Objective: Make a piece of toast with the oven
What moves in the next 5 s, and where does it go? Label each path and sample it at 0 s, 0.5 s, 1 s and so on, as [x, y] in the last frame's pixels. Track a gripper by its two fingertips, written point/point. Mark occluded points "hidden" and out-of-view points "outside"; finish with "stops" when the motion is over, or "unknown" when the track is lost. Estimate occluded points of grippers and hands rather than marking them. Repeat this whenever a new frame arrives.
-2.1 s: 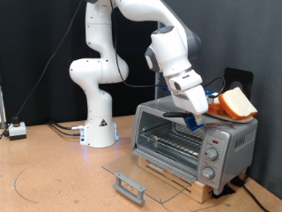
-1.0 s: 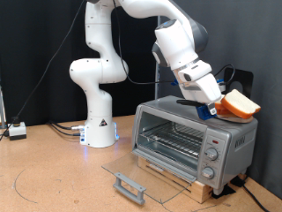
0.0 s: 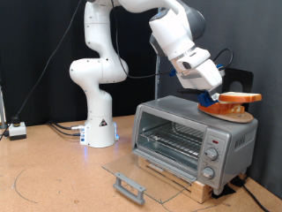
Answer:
slice of bread: [240, 97] [235, 96] [231, 96] [228, 95] [225, 96] [224, 95] [223, 95] [222, 94] [221, 93] [223, 90] [216, 86]
black-handled fork with blue block: [208, 98] [201, 97] [195, 100] [192, 99] [188, 97] [186, 92] [188, 90] [190, 90] [190, 89] [192, 87] [184, 88]
gripper: [213, 99]/[206, 99] [207, 97]/[200, 96] [200, 102]/[193, 100] [196, 101]/[189, 99] [192, 98]/[185, 96] [188, 97]/[183, 93] [193, 92]/[186, 89] [194, 93]/[187, 90] [194, 91]/[188, 88] [197, 89]/[191, 86] [188, 90]/[183, 88]

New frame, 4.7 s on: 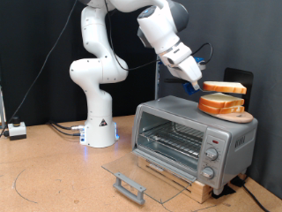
slice of bread: [225, 87] [210, 86] [189, 81] [182, 83] [161, 84] [138, 92] [124, 100] [124, 107] [120, 127] [122, 134] [129, 139]
black-handled fork with blue block: [193, 87] [178, 88] [157, 85] [150, 86] [128, 86] [104, 92] [89, 100] [92, 109] [89, 127] [90, 134] [97, 138]
gripper: [196, 88]/[191, 86] [181, 90]/[176, 87] [160, 86]/[157, 83] [152, 86]/[148, 84] [130, 87]/[128, 85] [106, 95]/[104, 92] [90, 104]/[89, 100] [94, 111]/[90, 106] [90, 127]/[87, 122] [90, 135]/[88, 129] [97, 140]/[94, 135]

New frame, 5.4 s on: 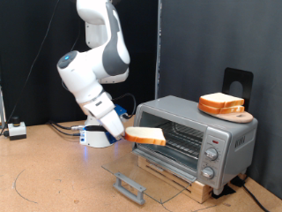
slice of bread: [145, 136] [153, 137] [147, 139] [147, 138] [156, 133] [156, 136] [155, 139] [155, 139] [161, 136] [170, 133] [175, 132]
black-handled fork with blue block: [115, 136] [125, 134] [118, 135] [117, 133] [125, 128] [120, 130] [115, 133] [114, 135] [126, 132] [138, 129] [143, 129]
gripper: [117, 138]/[111, 133] [128, 137]/[122, 132] [122, 138]/[116, 133] [119, 137]/[112, 132] [133, 129]/[125, 125] [135, 129]/[127, 125] [119, 137]/[112, 132] [115, 140]/[109, 135] [130, 135]/[123, 131] [144, 132]/[137, 128] [152, 131]/[144, 126]

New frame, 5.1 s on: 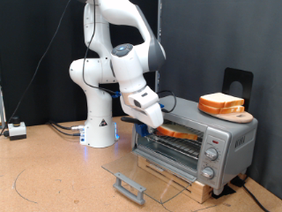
black-handled fork with blue block: [144, 129] [117, 132] [107, 131] [112, 115] [118, 100] [124, 84] [142, 81] [158, 79] [170, 84] [175, 93] [174, 97]
gripper: [150, 131]/[142, 127] [122, 136]/[116, 130] [110, 134]/[105, 128] [114, 116]/[110, 113] [116, 91]/[111, 89] [127, 84]/[121, 83] [149, 81]/[139, 80] [164, 79]/[154, 78] [178, 84]/[168, 82] [181, 94]/[172, 91] [181, 97]/[170, 94]

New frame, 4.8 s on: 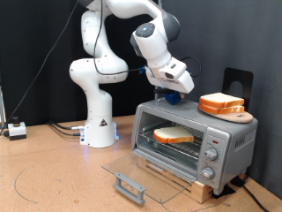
gripper: [180, 96]/[171, 94] [184, 96]/[169, 92] [182, 79]/[166, 78] [174, 83]/[159, 81] [156, 88]/[146, 85] [140, 93]/[130, 90] [132, 103]/[128, 96] [101, 121]/[108, 105] [96, 128]/[109, 110] [86, 136]/[101, 117] [88, 138]/[102, 118]

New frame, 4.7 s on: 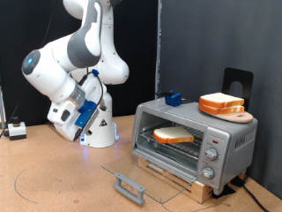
glass oven door with grey handle: [147, 176] [147, 176] [147, 176] [147, 176] [147, 176] [147, 173] [148, 166] [151, 157] [157, 150] [163, 144] [168, 139]
gripper: [90, 132]/[103, 112] [83, 144]/[98, 124] [73, 157]/[87, 136] [83, 168]/[96, 146] [95, 177]/[107, 156] [116, 169]/[124, 148] [117, 155]/[122, 132] [119, 141]/[123, 118] [124, 124]/[125, 102] [135, 114]/[134, 92] [141, 107]/[142, 86]

